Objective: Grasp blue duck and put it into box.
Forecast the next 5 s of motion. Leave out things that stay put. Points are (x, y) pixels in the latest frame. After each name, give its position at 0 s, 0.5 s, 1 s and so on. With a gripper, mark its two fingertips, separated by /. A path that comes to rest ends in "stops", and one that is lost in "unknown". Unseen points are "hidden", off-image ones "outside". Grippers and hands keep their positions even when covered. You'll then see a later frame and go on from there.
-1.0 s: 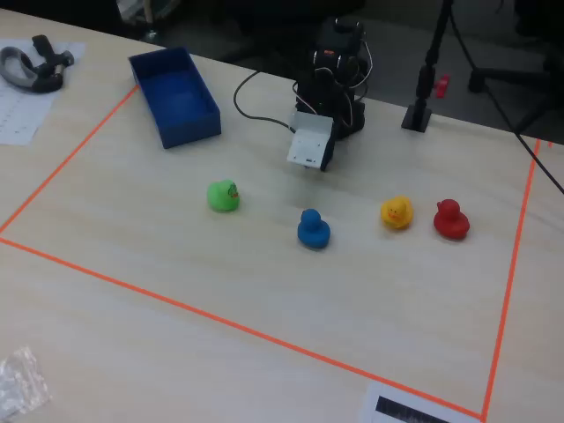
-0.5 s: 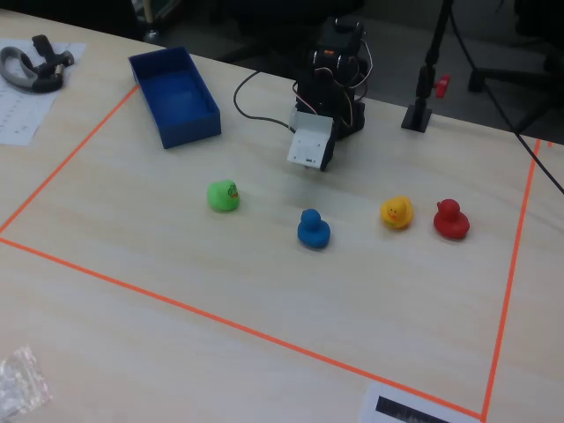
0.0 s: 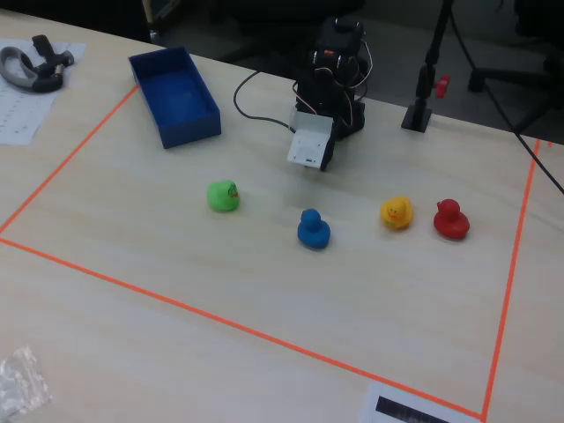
blue rubber duck: (314, 229) (314, 229) (314, 229) (314, 229) (314, 229) (314, 229) (314, 229) (311, 229) (294, 227) (253, 196) (182, 85)
gripper: (308, 169)/(317, 171) (308, 169)/(317, 171) (308, 169)/(317, 171) (308, 170)/(320, 172) (308, 169)/(308, 169) (288, 182)/(332, 193) (287, 219)/(338, 230) (286, 231)/(336, 242) (286, 236)/(302, 239) (243, 213)/(251, 216) (153, 69)/(155, 74)

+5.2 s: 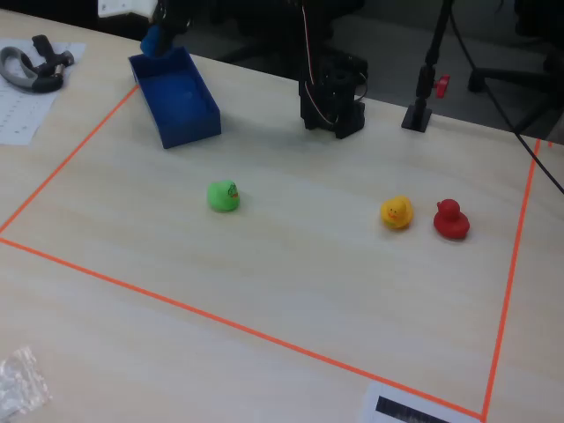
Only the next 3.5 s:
blue rubber duck: (154, 41) (167, 76) (168, 99) stops
gripper: (156, 49)/(156, 54) (169, 81)/(169, 85) (161, 83)/(161, 100) (138, 73)/(138, 74) (284, 160)/(284, 160) (308, 170)/(308, 170) (309, 168)/(309, 168) (308, 169)/(314, 170)

